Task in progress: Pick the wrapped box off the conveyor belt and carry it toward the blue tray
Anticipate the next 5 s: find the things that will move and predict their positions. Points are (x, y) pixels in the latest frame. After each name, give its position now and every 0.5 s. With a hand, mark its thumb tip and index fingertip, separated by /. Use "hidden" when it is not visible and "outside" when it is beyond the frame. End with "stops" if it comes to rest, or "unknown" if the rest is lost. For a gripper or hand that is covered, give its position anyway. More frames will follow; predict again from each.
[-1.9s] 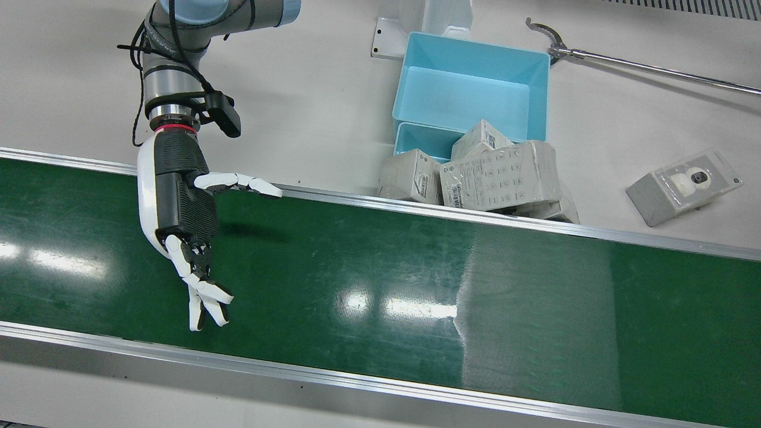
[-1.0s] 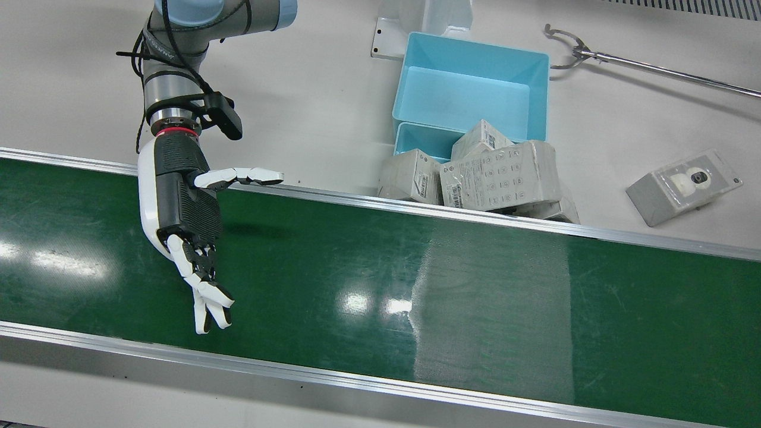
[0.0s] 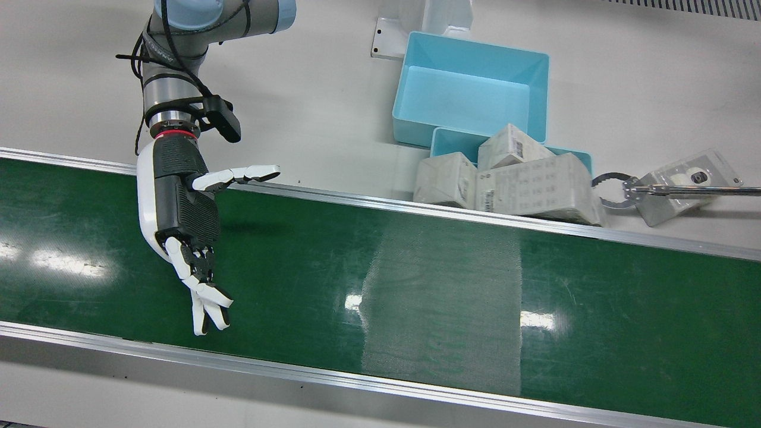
plastic-wrapped white box: hidden hidden hidden hidden hidden (756, 332) (747, 327) (736, 321) (724, 315) (701, 311) (678, 308)
light blue plastic tray: (471, 97) (471, 97) (471, 97) (471, 97) (471, 97) (471, 97) (467, 120) (463, 148) (459, 174) stops
light blue plastic tray: (509, 183) (592, 191) (675, 198) (691, 200) stops
long metal grabber tool: (678, 191) hidden hidden hidden hidden (633, 56) (628, 65) (622, 77) (616, 88) stops
small white carton: (446, 184) (547, 193) (647, 202) (666, 203) stops
white carton with printed text: (535, 189) (630, 200) (725, 212) (743, 214) stops
small white carton: (514, 152) (612, 170) (710, 187) (728, 190) stops
gray box with camera picture: (683, 188) (717, 177) (751, 166) (757, 164) (757, 164) (757, 164) (758, 164) (758, 165) (759, 165) hidden hidden

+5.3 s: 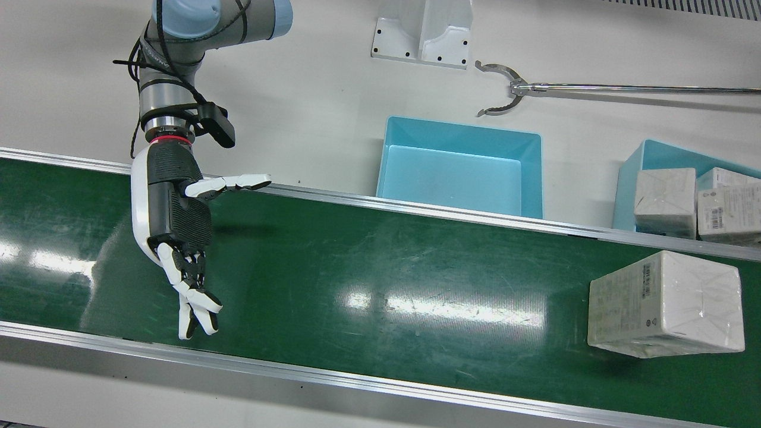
plastic-wrapped white box: (666, 306) (632, 301) (599, 296) (565, 291) (536, 287) (506, 282) (476, 278) (449, 274) (423, 269) (394, 265) (356, 260)
light blue plastic tray: (691, 200) (708, 182) (726, 164) (743, 146) (727, 132) (710, 117) (694, 103) (674, 104) (654, 104) (636, 109) (627, 125)
long metal grabber tool: (618, 88) (618, 88) (618, 88) (618, 88) (618, 88) (618, 88) (619, 88) (625, 81) (631, 74) (650, 73) (707, 91)
white carton with printed text: (743, 214) (748, 220) (752, 225) (756, 231) (756, 226) (755, 222) stops
gray box with camera picture: hidden hidden hidden (725, 188) (713, 182) (701, 176) (690, 170) (696, 170) (702, 171) stops

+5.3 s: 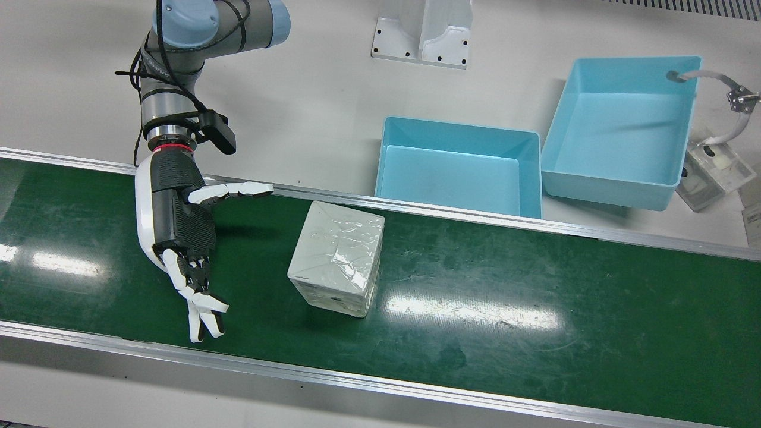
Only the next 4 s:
plastic-wrapped white box: (337, 258) (311, 255) (290, 250) (273, 242) (255, 234) (321, 199) (442, 137) (524, 92) (536, 83)
light blue plastic tray: (622, 133) (622, 133) (607, 119) (582, 96) (557, 73) (547, 78) (548, 86) stops
long metal grabber tool: (737, 100) (728, 134) (706, 138) (677, 122) (647, 106) (628, 106) (640, 78) (649, 65) (648, 74)
gray box with camera picture: (706, 171) (706, 171) (708, 169) (712, 164) (715, 160) stops
five-fingered robot hand: (274, 189)/(228, 308) (275, 192)/(230, 308) (271, 193)/(235, 299) (263, 193)/(241, 285) (255, 194)/(247, 270) (303, 172)/(313, 229) (411, 117)/(435, 169) (485, 76)/(519, 126) (495, 67)/(534, 117)

